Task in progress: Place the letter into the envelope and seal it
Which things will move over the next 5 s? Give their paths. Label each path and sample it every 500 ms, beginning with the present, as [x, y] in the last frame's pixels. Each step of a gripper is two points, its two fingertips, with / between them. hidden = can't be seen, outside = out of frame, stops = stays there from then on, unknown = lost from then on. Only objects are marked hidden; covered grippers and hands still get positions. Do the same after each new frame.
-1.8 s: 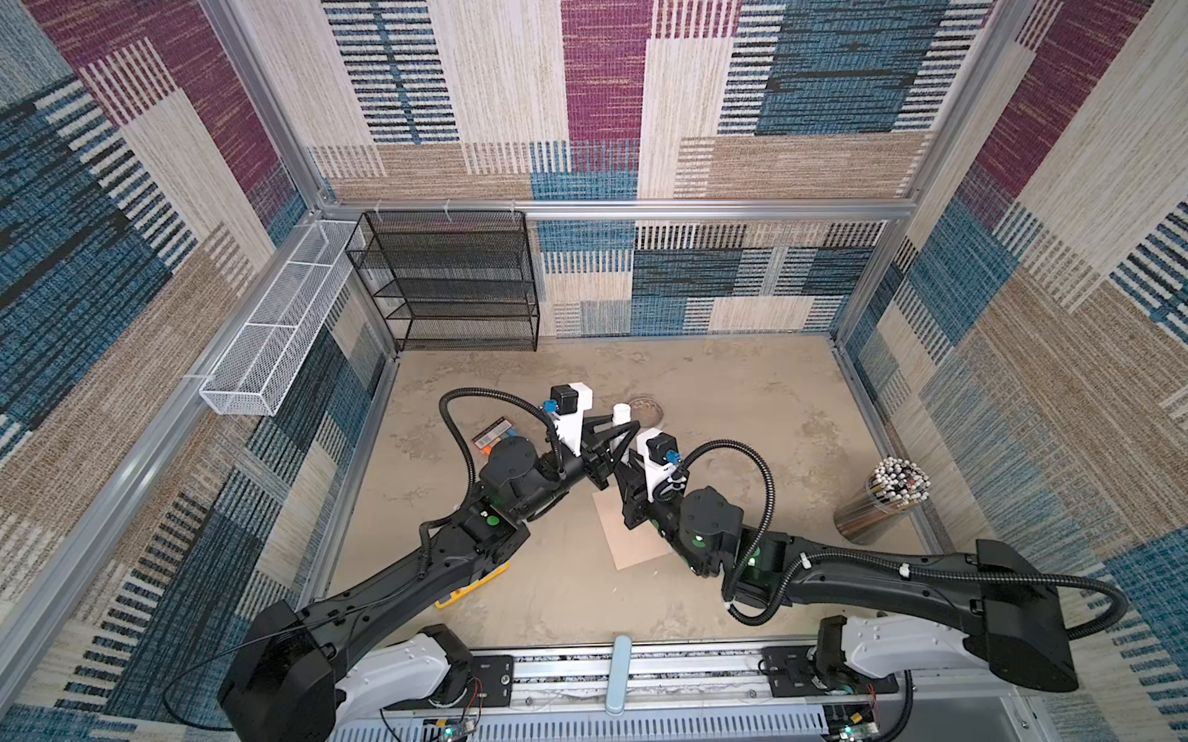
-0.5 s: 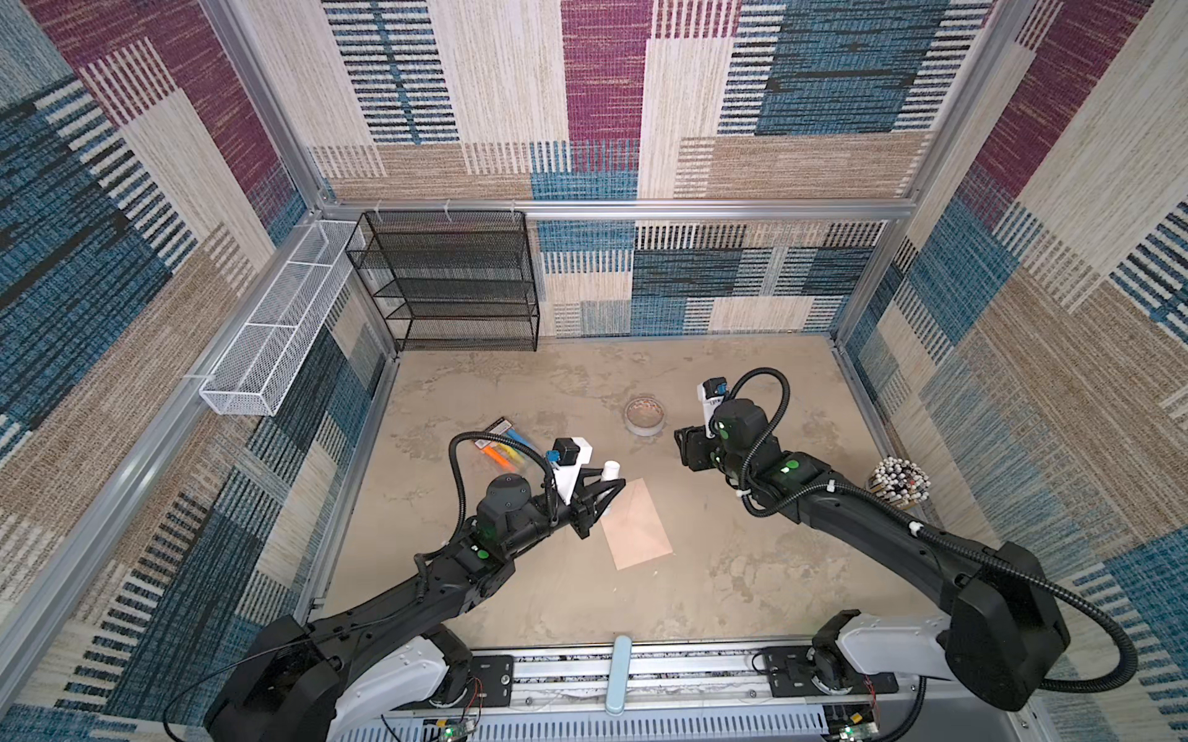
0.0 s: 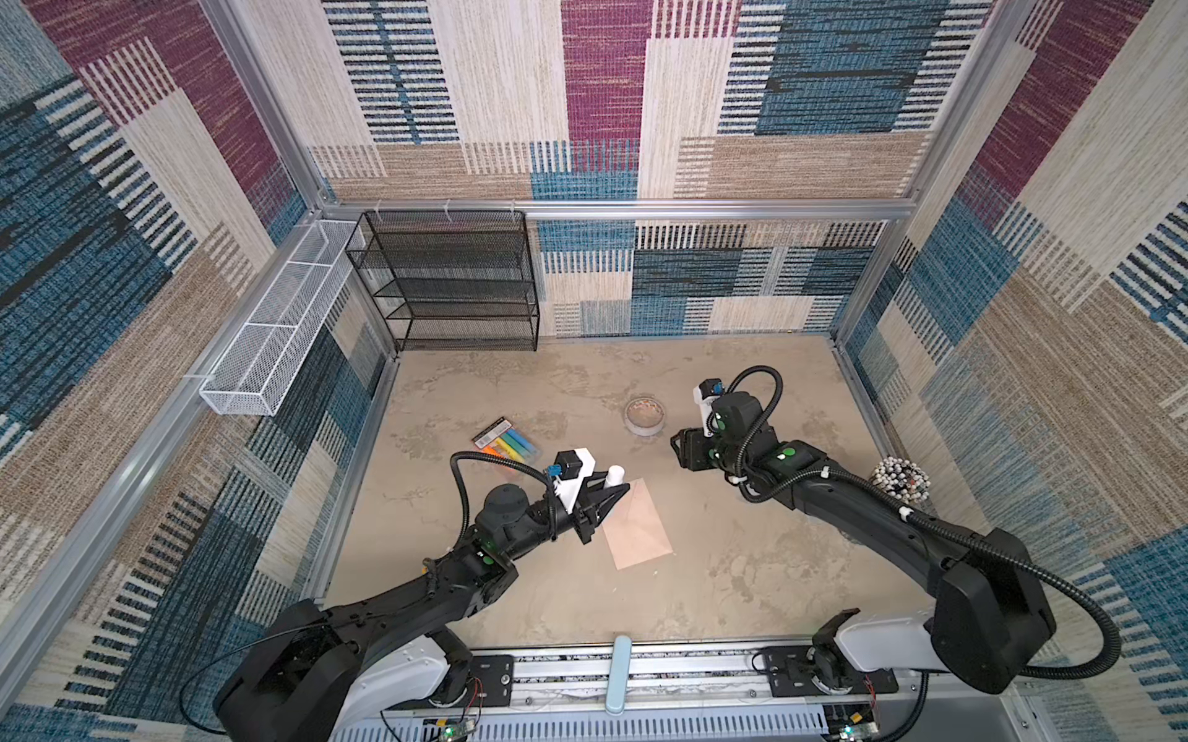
clear glue stick cap: hidden [715, 464] [715, 464] [715, 464] [715, 464] [715, 464] [715, 463] [713, 456] [691, 439] [670, 443] [659, 455]
robot's right gripper: [673, 440]/[699, 438] [698, 441]/[723, 443] [707, 449]/[728, 452] [705, 457]/[724, 460] [707, 460]/[725, 462] [709, 462]/[725, 464] [711, 465]/[725, 466] [714, 454]/[725, 456] [684, 432]/[694, 433] [666, 444]/[671, 444] [659, 458]/[663, 458]

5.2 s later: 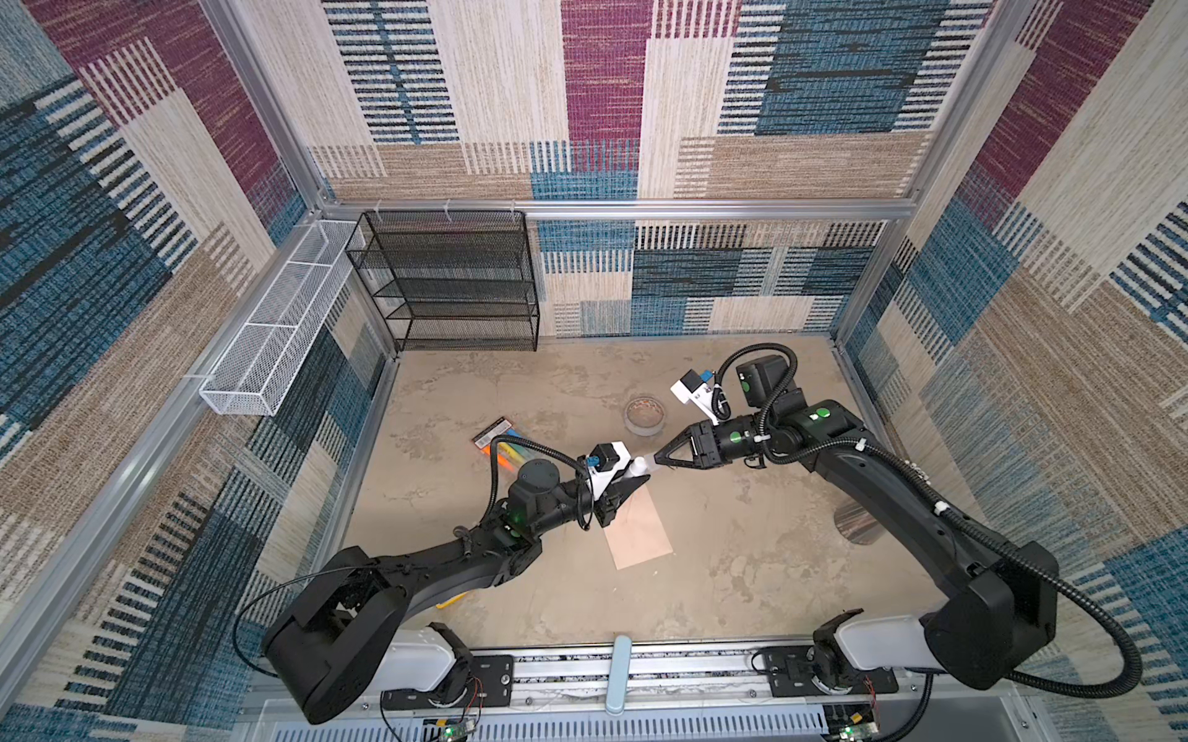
clear glue stick cap: [655, 460] [652, 459] [649, 458] [645, 458] [642, 456] [643, 456] [644, 456] [641, 459] [632, 464] [621, 468] [615, 472]
robot's left gripper: [641, 464]/[648, 476] [642, 464]/[648, 476] [642, 466]/[649, 477] [644, 464]/[651, 475] [645, 464]/[652, 475] [647, 463]/[654, 474] [649, 464]/[656, 474] [648, 466]/[655, 476] [638, 472]/[645, 481] [623, 475]/[631, 483] [616, 478]/[624, 486]
robot's right gripper: [656, 459]/[660, 459] [653, 460]/[658, 460] [650, 457]/[655, 457] [645, 456]/[651, 456] [641, 456]/[647, 455] [642, 455]/[649, 453] [645, 456]/[653, 454] [643, 459]/[651, 456] [633, 467]/[642, 464] [619, 472]/[628, 468] [611, 478]/[620, 473]

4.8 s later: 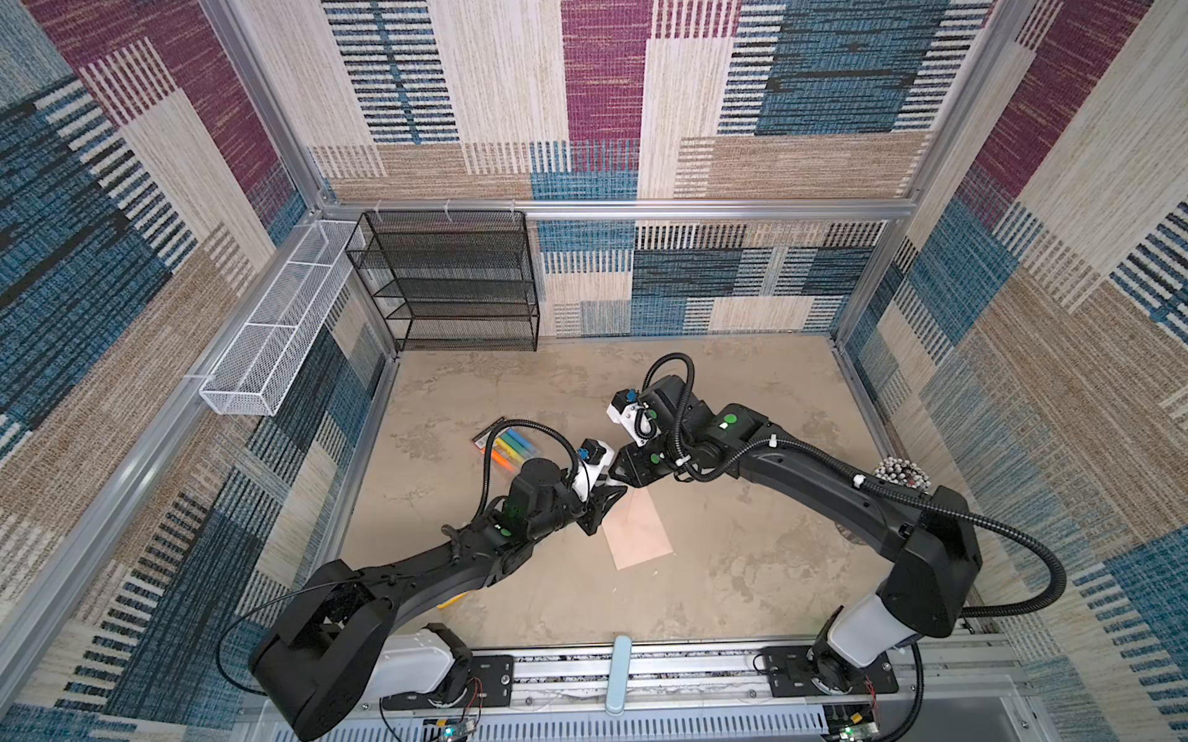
white glue stick: [611, 482] [607, 484] [605, 480] [605, 472] [607, 466] [594, 470] [581, 475] [575, 479] [574, 427] [570, 401] [566, 410]
clear glue stick cap: [616, 471] [613, 473] [611, 469] [611, 459] [612, 453] [599, 458] [585, 464] [577, 469] [575, 412] [572, 386] [568, 399]
robot's left gripper: [619, 479]/[627, 487] [613, 480]/[621, 487] [610, 476]/[619, 484] [616, 458]/[624, 468] [617, 451]/[626, 461] [607, 459]/[616, 469] [584, 466]/[594, 472] [574, 472]/[585, 477] [575, 417]/[587, 421] [573, 392]/[586, 396] [567, 408]/[580, 411]
robot's right gripper: [614, 477]/[623, 472] [609, 476]/[619, 472] [606, 473]/[616, 469] [604, 461]/[620, 453] [608, 429]/[632, 419] [631, 415]/[655, 408] [643, 421]/[667, 416] stops

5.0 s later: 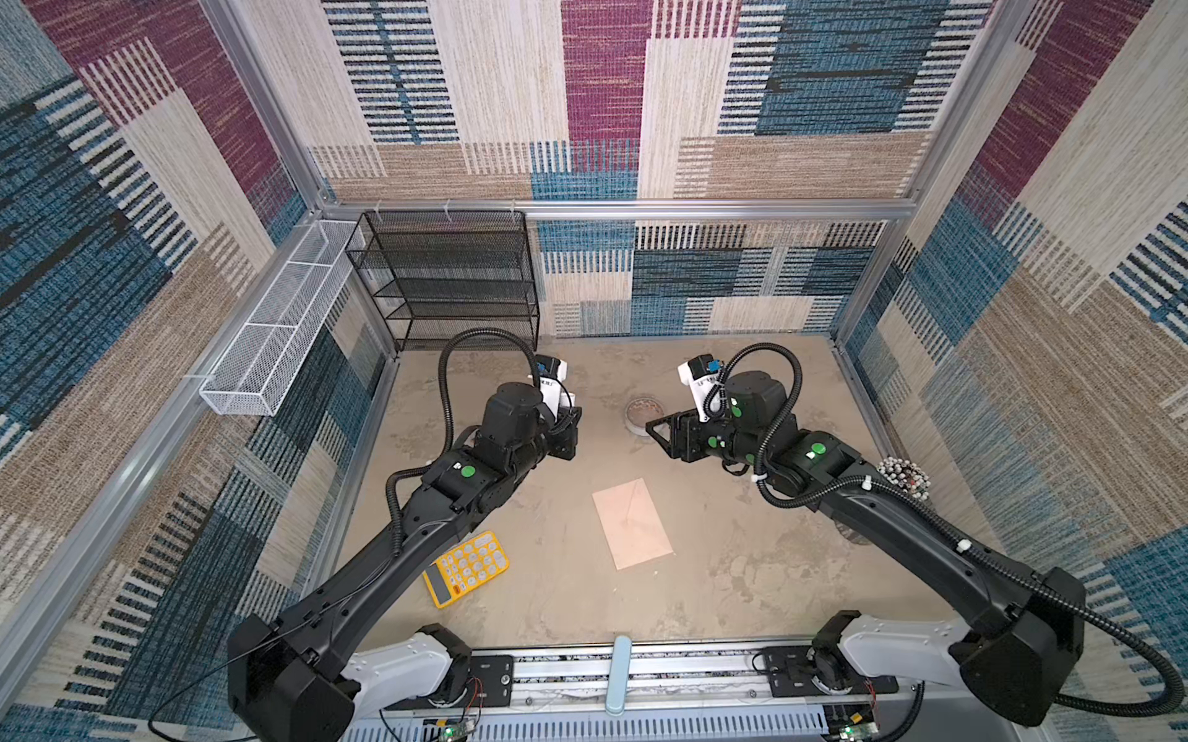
white glue stick: [566, 410] [560, 483] [555, 527] stops
clear glue stick cap: [568, 399] [559, 490] [553, 544] [557, 545] stops
robot's left gripper: [567, 408]/[580, 411] [558, 473]/[570, 474] [554, 521]/[566, 521] [552, 522]/[576, 521] [555, 484]/[587, 482] [476, 450]/[516, 445] [419, 477]/[460, 462] [408, 485]/[447, 469] [432, 461]/[468, 452] [434, 450]/[480, 441] unknown
robot's right gripper: [647, 426]/[669, 421] [647, 429]/[670, 424] [650, 434]/[672, 429] [650, 434]/[673, 429] [665, 434]/[690, 429] [753, 444]/[788, 444] [780, 436]/[818, 441] [775, 433]/[811, 435] stops

